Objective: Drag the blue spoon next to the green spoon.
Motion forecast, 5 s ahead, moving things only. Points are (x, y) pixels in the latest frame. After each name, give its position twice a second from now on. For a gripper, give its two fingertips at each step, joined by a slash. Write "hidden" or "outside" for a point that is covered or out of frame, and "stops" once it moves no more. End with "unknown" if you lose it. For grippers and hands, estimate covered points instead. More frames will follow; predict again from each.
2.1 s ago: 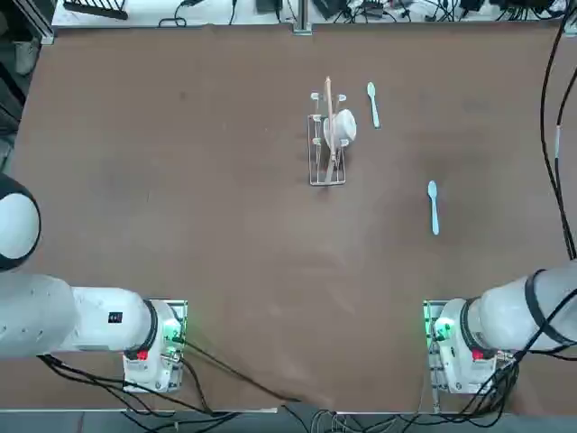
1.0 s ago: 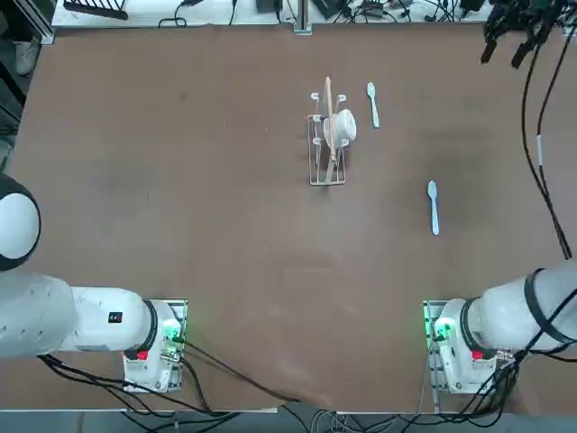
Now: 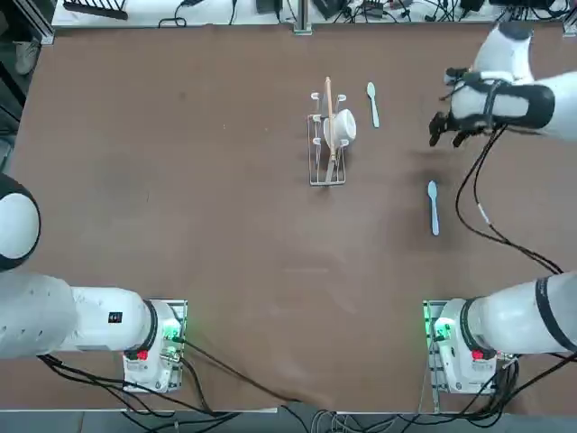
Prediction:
blue spoon: (434, 207) (434, 207) (434, 207) (434, 207) (434, 207) (430, 209) (428, 209) (427, 207) (427, 201) (427, 176) (426, 139)
right gripper: (432, 145)/(455, 146) (423, 180)/(445, 181) (424, 193)/(445, 194) (424, 200)/(444, 201) (427, 202)/(439, 203) (423, 203)/(433, 203) (421, 203)/(430, 203) (422, 204)/(430, 204) (423, 199)/(431, 199) (424, 172)/(431, 172) (422, 135)/(429, 135)

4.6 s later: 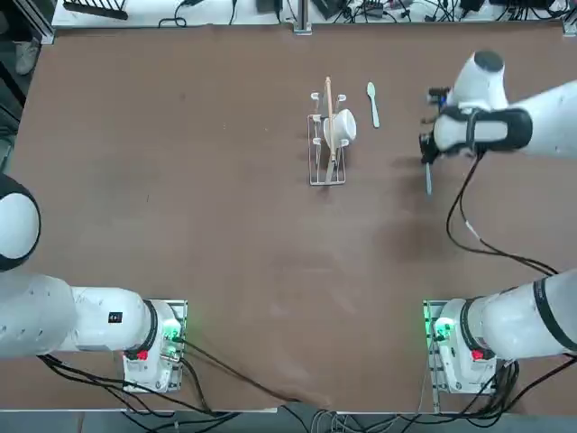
blue spoon: (427, 168) (425, 130) (421, 96) (412, 88) (405, 95) (401, 101) stops
right gripper: (424, 163)/(431, 163) (421, 125)/(428, 125) (417, 90)/(424, 90) (408, 82)/(414, 82) (401, 91)/(408, 91) (397, 98)/(403, 98) (394, 99)/(401, 99) (391, 100)/(399, 100) (404, 79)/(417, 79) (423, 50)/(442, 52) (445, 28)/(469, 30)

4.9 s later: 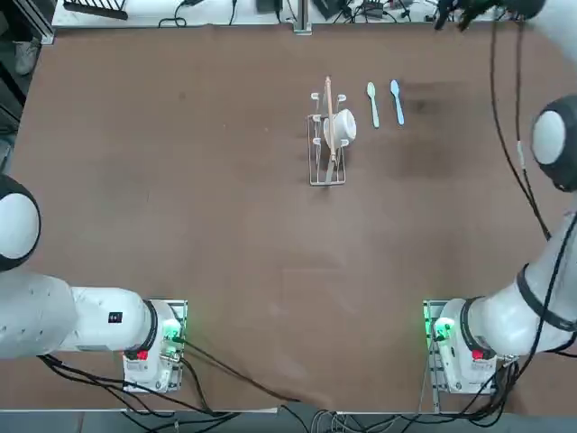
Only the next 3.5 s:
right gripper: (437, 29)/(461, 31) (467, 26)/(495, 28) (496, 22)/(529, 25) (509, 27)/(543, 29) (507, 33)/(540, 36) (506, 34)/(540, 37) (502, 34)/(535, 37) (496, 33)/(529, 36)

